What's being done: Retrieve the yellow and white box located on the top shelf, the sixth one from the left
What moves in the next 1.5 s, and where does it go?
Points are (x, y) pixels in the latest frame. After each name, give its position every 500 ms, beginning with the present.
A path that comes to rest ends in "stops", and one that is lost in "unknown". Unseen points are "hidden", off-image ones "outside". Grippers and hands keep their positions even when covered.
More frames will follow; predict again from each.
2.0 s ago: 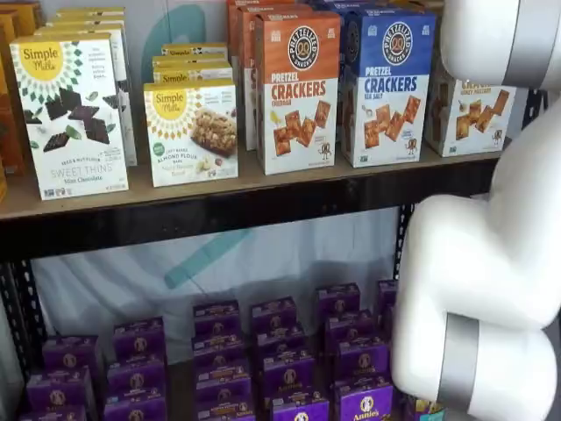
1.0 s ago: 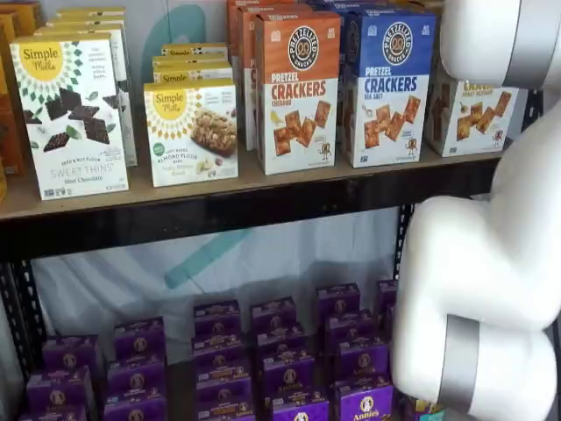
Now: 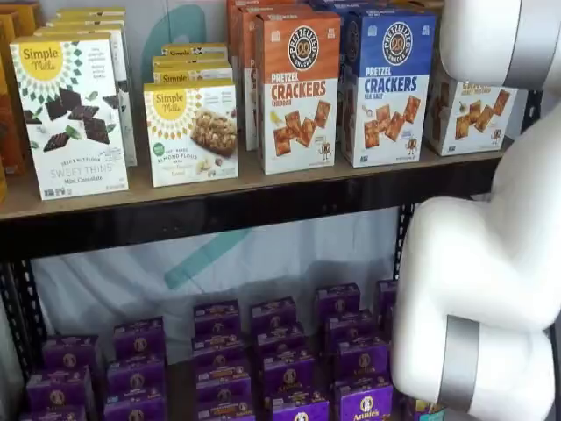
yellow and white pretzel crackers box: (476, 81) (486, 84) (497, 94) (508, 108)

